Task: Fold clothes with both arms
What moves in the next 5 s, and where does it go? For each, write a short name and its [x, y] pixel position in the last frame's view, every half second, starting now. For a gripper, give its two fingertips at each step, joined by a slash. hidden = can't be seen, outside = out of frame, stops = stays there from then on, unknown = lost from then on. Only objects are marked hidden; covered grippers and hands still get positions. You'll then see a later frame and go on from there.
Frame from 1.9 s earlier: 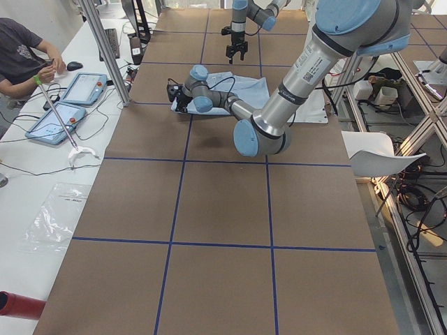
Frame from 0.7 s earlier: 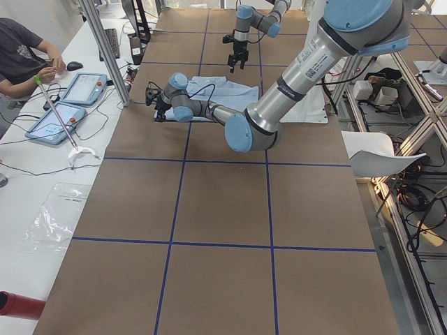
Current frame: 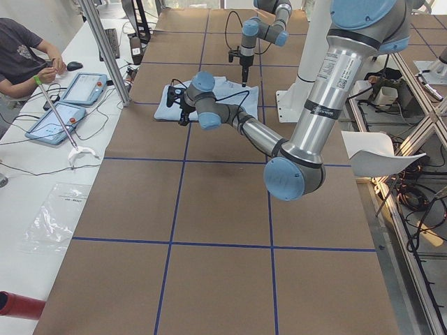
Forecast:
robot's left gripper: [180, 123]/[181, 109] [187, 124]/[188, 110] [188, 125]/[189, 110] [188, 123]/[188, 109] [188, 123]/[188, 108] [188, 124]/[188, 109] [188, 124]/[188, 109] [188, 124]/[188, 109] [188, 122]/[189, 107] [189, 120]/[189, 105] [190, 117]/[190, 102]
robot's right gripper: [244, 87]/[244, 79] [247, 93]/[242, 84] [246, 89]/[241, 79] [247, 79]/[241, 69] [245, 75]/[240, 65] [240, 81]/[234, 71] [233, 88]/[228, 77] [229, 86]/[224, 75] [226, 73]/[221, 63] [228, 73]/[225, 62] [236, 82]/[242, 73]

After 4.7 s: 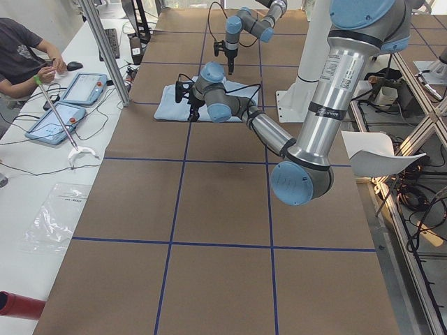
robot's left gripper: [189, 119]/[189, 105] [191, 116]/[190, 101] [191, 112]/[191, 97] [191, 110]/[191, 95] [191, 109]/[191, 94] [191, 109]/[191, 94] [194, 108]/[194, 93] [222, 105]/[218, 92] [250, 113]/[245, 104] [259, 120]/[254, 111] [258, 122]/[253, 113]
robot's right gripper: [230, 75]/[230, 64] [237, 84]/[246, 78] [241, 88]/[253, 86] [245, 89]/[257, 87] [247, 90]/[259, 88] [249, 92]/[258, 90] [251, 91]/[251, 91] stops

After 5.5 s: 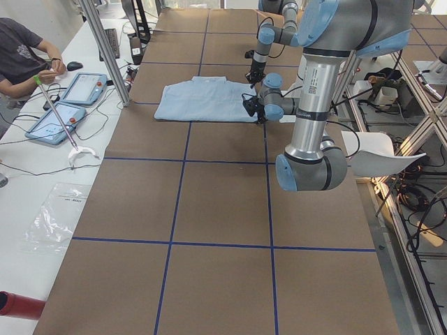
light blue shirt: [207, 101] [206, 101] [209, 100] [213, 98] [210, 100] [206, 100] [202, 100] [199, 100] stops
robot's left gripper: [257, 123]/[252, 115] [253, 117]/[253, 117] [256, 103]/[256, 102] [258, 84]/[258, 83] [233, 84]/[233, 84] [210, 92]/[210, 92] [189, 99]/[189, 99] [178, 107]/[178, 107] [174, 110]/[173, 108] [164, 115]/[162, 104] [161, 128]/[162, 117]
robot's right gripper: [252, 88]/[252, 88] [252, 88]/[252, 88] [256, 83]/[256, 83] [259, 69]/[259, 69] [236, 68]/[236, 68] [211, 73]/[211, 73] [195, 81]/[195, 81] [189, 83]/[189, 83] [185, 84]/[187, 84] [175, 77]/[184, 74] [177, 67]/[187, 62]

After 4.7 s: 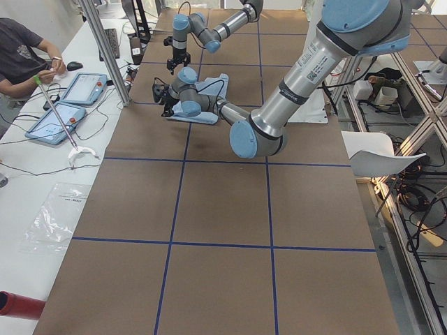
robot's left gripper: [163, 116]/[162, 106] [160, 136]/[163, 125] [163, 171]/[173, 154] [169, 207]/[182, 189] [175, 222]/[189, 201] [183, 226]/[195, 204] [187, 229]/[196, 205] [186, 226]/[195, 203] [188, 224]/[197, 201] stops
robot's right gripper: [174, 75]/[184, 70] [180, 62]/[188, 56] [190, 39]/[192, 32] [202, 23]/[202, 17] [217, 15]/[216, 8] [223, 13]/[222, 7] stops

